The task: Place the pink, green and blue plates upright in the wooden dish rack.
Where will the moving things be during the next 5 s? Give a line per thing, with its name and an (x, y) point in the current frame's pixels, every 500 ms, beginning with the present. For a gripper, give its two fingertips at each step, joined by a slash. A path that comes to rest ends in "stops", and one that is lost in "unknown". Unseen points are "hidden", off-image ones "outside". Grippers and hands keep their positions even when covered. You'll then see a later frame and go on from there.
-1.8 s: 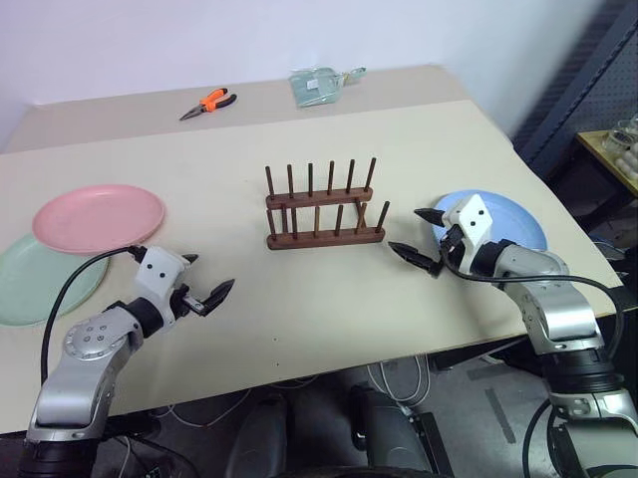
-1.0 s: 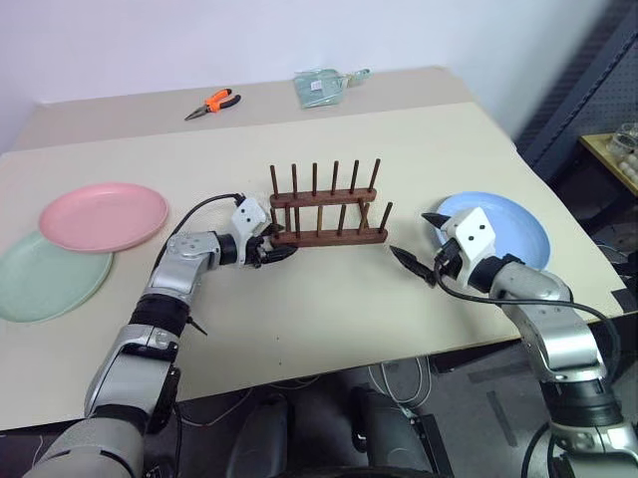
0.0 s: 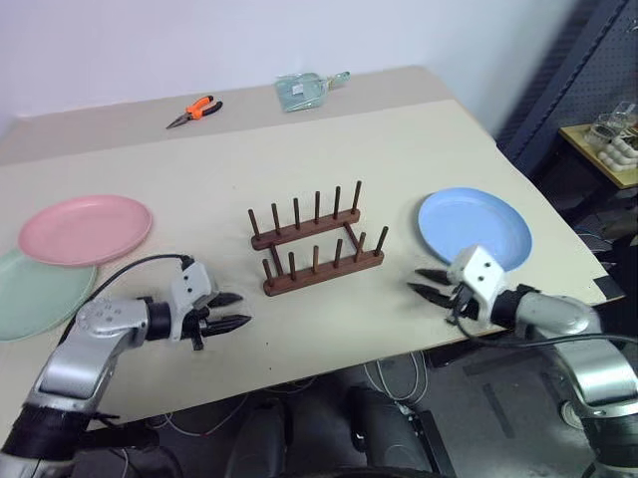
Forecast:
wooden dish rack: (317, 244) (331, 229) (329, 218) (327, 206) stops
pink plate: (86, 230) (107, 220) (104, 219) (101, 218) (187, 168) (294, 106) (341, 105) (372, 97) (382, 126) (377, 159) (381, 167)
green plate: (33, 288) (53, 273) (49, 273) (46, 274) (45, 274) (43, 274) (43, 274) (43, 274) (43, 274) (43, 274) (48, 270)
blue plate: (475, 230) (488, 237) (488, 237) (488, 237) (488, 236) (486, 234) (486, 234) (486, 234) (486, 234) (486, 234) (491, 237)
left gripper: (243, 298)/(252, 318) (302, 270)/(310, 281) (172, 256)/(177, 245) (42, 242)/(45, 209) (127, 184)/(131, 169) (233, 116)/(240, 109) (264, 148)/(276, 152) (275, 187)/(293, 201) (295, 215)/(316, 235) (235, 196)/(270, 209) (78, 259)/(100, 249)
right gripper: (407, 284)/(414, 271) (374, 257)/(380, 253) (347, 273)/(359, 249) (320, 289)/(338, 245) (313, 248)/(331, 197) (309, 196)/(326, 136) (334, 173)/(344, 137) (360, 141)/(368, 129) (370, 154)/(378, 153) (378, 152)/(415, 123) (326, 201)/(359, 146)

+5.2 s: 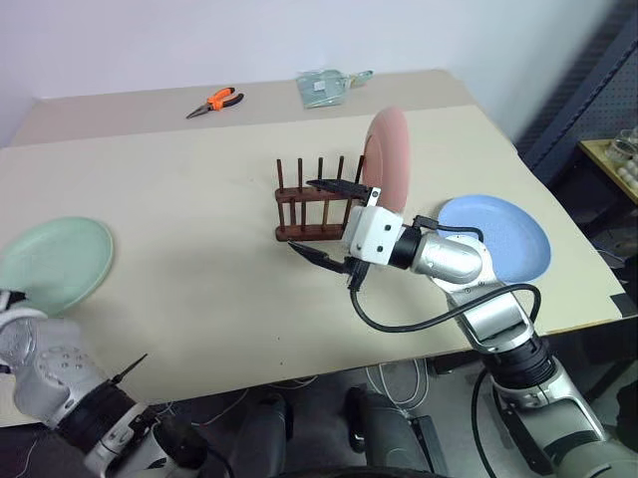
green plate: (51, 267) (74, 245) (254, 111) (279, 128) (321, 67) (333, 127) (341, 128) (329, 138) (329, 157) (325, 144) (296, 128)
left gripper: (5, 314)/(12, 293) (52, 286)/(58, 281) (185, 126)/(191, 122) (209, 131)/(219, 125) (103, 182)/(153, 176) (240, 202)/(271, 218) (252, 210)/(282, 225) (253, 213)/(284, 227) (254, 213)/(283, 231) (266, 216)/(295, 234) (279, 213)/(306, 233)
right gripper: (288, 242)/(306, 182) (291, 238)/(310, 179) (278, 217)/(282, 159) (282, 196)/(277, 184) (298, 109)/(329, 111) (320, 130)/(337, 132) (328, 123)/(340, 125) (319, 126)/(332, 127) (296, 136)/(338, 115) (420, 152)/(468, 122) (413, 194)/(454, 166)

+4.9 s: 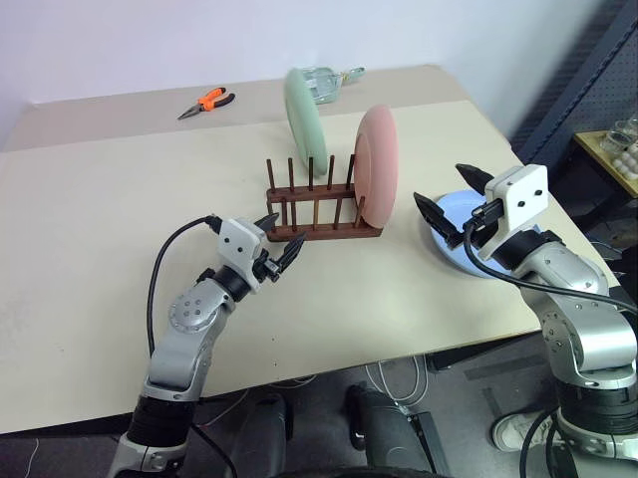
green plate: (306, 122) (255, 152) (224, 163) (229, 166) (237, 165) (254, 139) (273, 106) (287, 102) (323, 88) (329, 128) (327, 166)
left gripper: (279, 213)/(306, 233) (279, 215)/(305, 235) (197, 191)/(241, 195) (200, 182)/(227, 173) (207, 185)/(216, 180) (209, 161)/(215, 156) (211, 128)/(218, 123) (202, 146)/(218, 146) (180, 186)/(221, 198) (237, 213)/(276, 236) (261, 218)/(299, 242)
right gripper: (414, 192)/(456, 164) (410, 202)/(450, 174) (399, 223)/(434, 195) (385, 232)/(418, 202) (385, 229)/(418, 197) (340, 217)/(359, 179) (282, 202)/(285, 157) (292, 170)/(293, 163) (314, 126)/(326, 125) (319, 149)/(331, 149) (311, 175)/(336, 169)

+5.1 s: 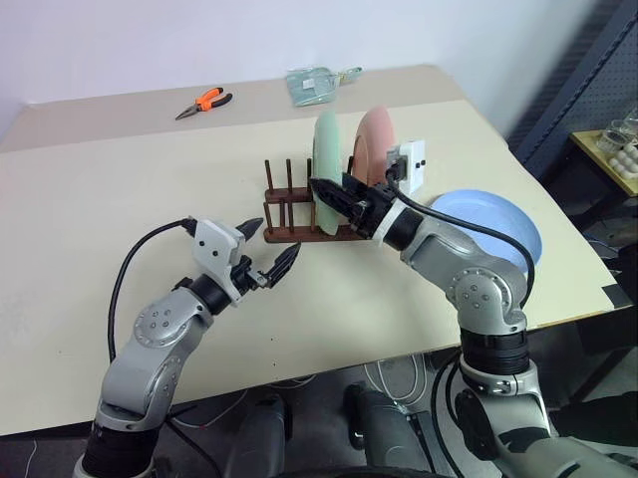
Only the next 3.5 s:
blue plate: (486, 234) (486, 234) (495, 224) (502, 192) (379, 35) (264, 119) (266, 147) (273, 170)
left gripper: (263, 218)/(301, 242) (267, 220)/(303, 244) (274, 218)/(307, 244) (282, 217)/(314, 245) (208, 198)/(249, 215) (227, 245)/(262, 266) (234, 244)/(269, 266) (239, 245)/(274, 267)
right gripper: (309, 179)/(337, 172) (345, 155)/(370, 129) (448, 225)/(481, 196) (471, 211)/(478, 202) (424, 0)/(444, 0) (260, 76)/(269, 77) (247, 90)/(258, 89) (242, 94)/(255, 90)

